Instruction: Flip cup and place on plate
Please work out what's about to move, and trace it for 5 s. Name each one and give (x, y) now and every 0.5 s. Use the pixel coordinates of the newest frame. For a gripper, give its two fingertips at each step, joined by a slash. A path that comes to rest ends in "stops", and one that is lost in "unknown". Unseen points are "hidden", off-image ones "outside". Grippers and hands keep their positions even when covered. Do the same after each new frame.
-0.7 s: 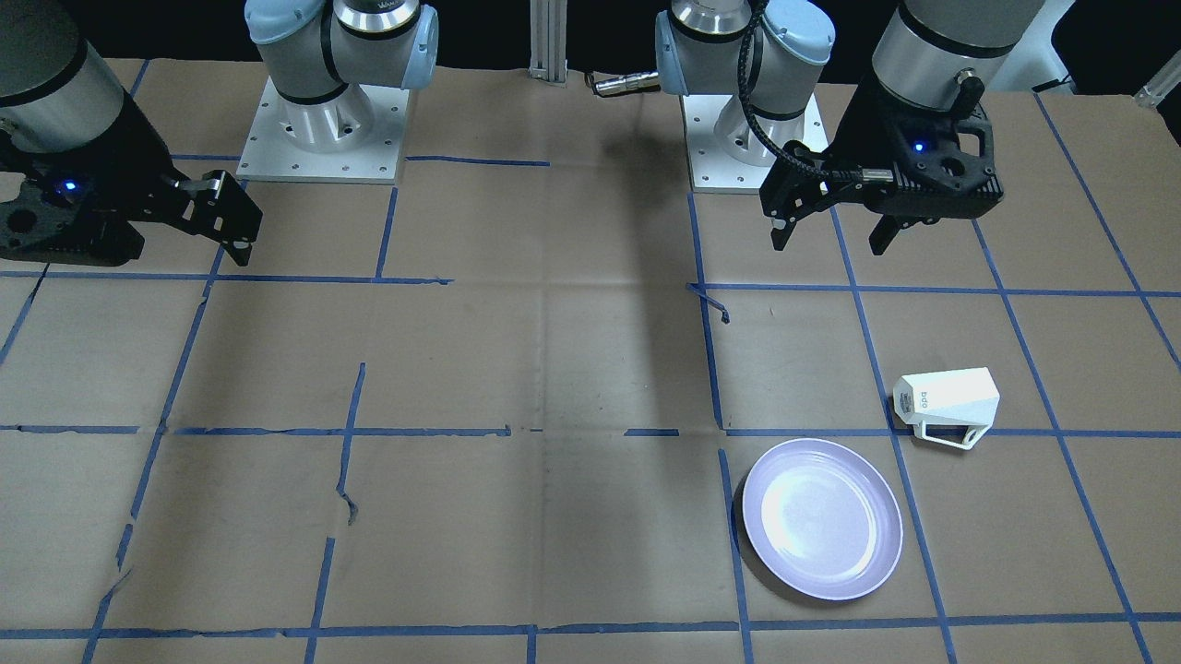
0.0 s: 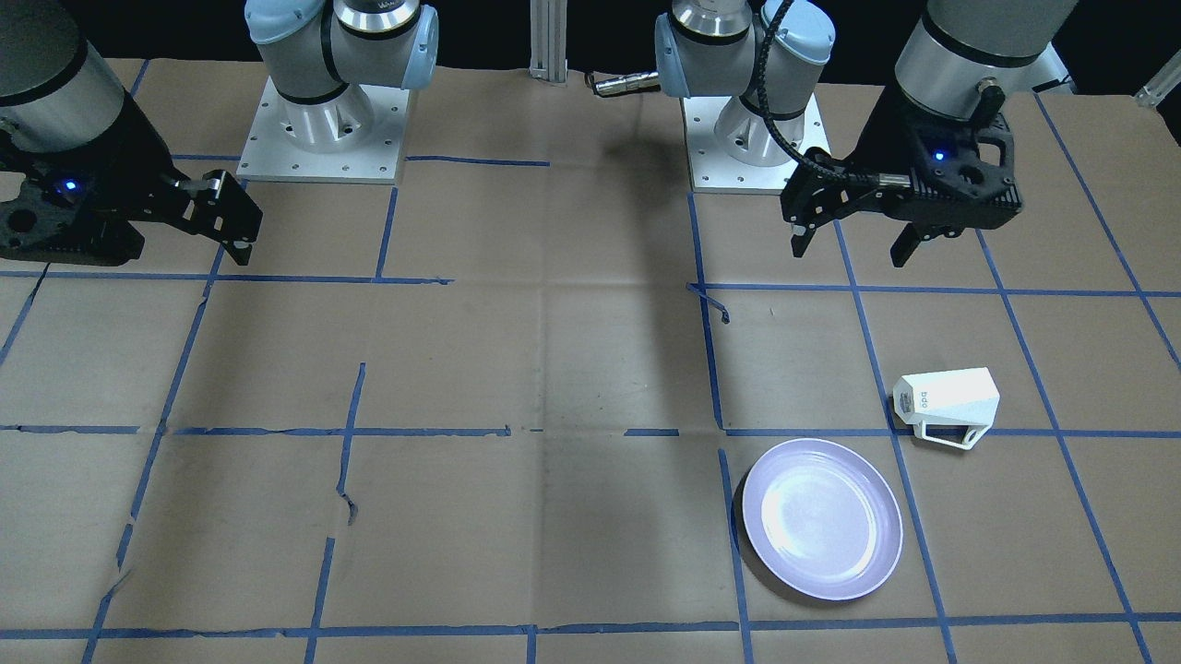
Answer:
white faceted cup with handle: (947, 400) (947, 400) (947, 400) (947, 400) (947, 400) (947, 400) (947, 400) (955, 402) (952, 414) (945, 430) (923, 458)
robot's left gripper: (893, 261)/(802, 254) (991, 256)/(904, 251) (1093, 267)/(1015, 255) (1119, 312)/(1062, 289) (1082, 360)/(1043, 334) (1029, 398)/(1003, 371) (987, 397)/(971, 375) (974, 386)/(970, 380) (992, 381)/(991, 380) (967, 392)/(965, 391) (901, 438)/(898, 436)

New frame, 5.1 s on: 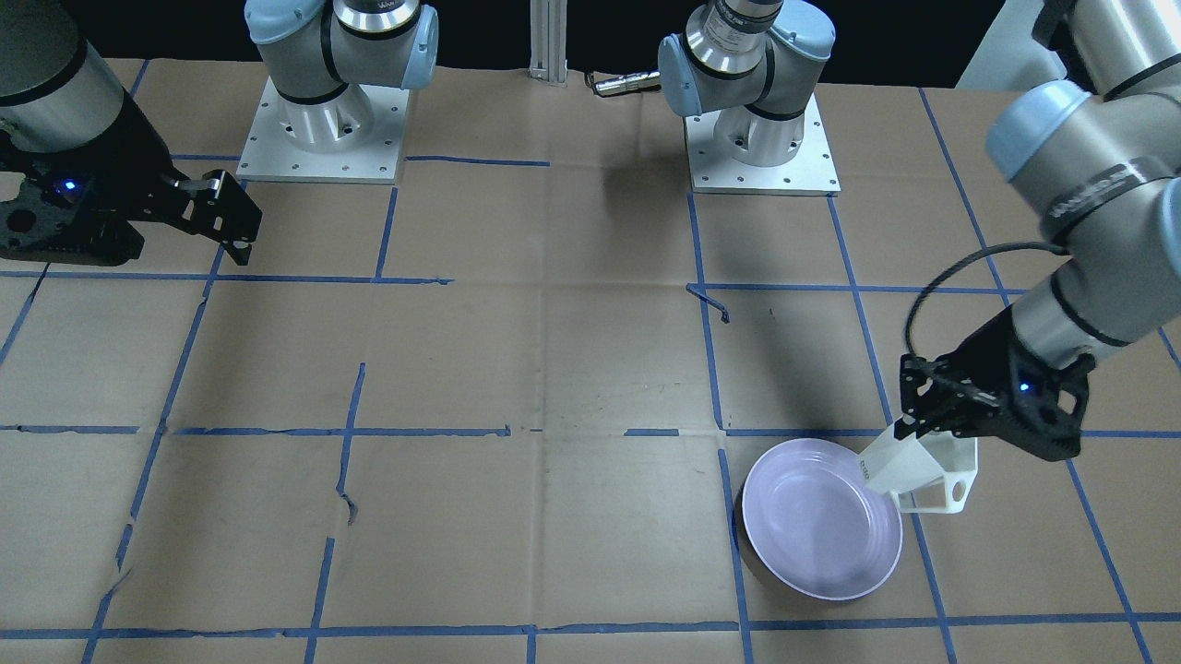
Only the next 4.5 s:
white faceted cup with handle: (917, 465) (879, 477) (841, 490) (833, 491) stops
robot's left gripper: (889, 445)/(886, 444) (825, 462)/(822, 460) (817, 460)/(814, 459) (815, 471)/(812, 469) (812, 472)/(809, 470) (834, 480)/(795, 460) (851, 429)/(776, 404) (837, 304)/(751, 285) (859, 247)/(768, 235) (869, 248)/(775, 239)

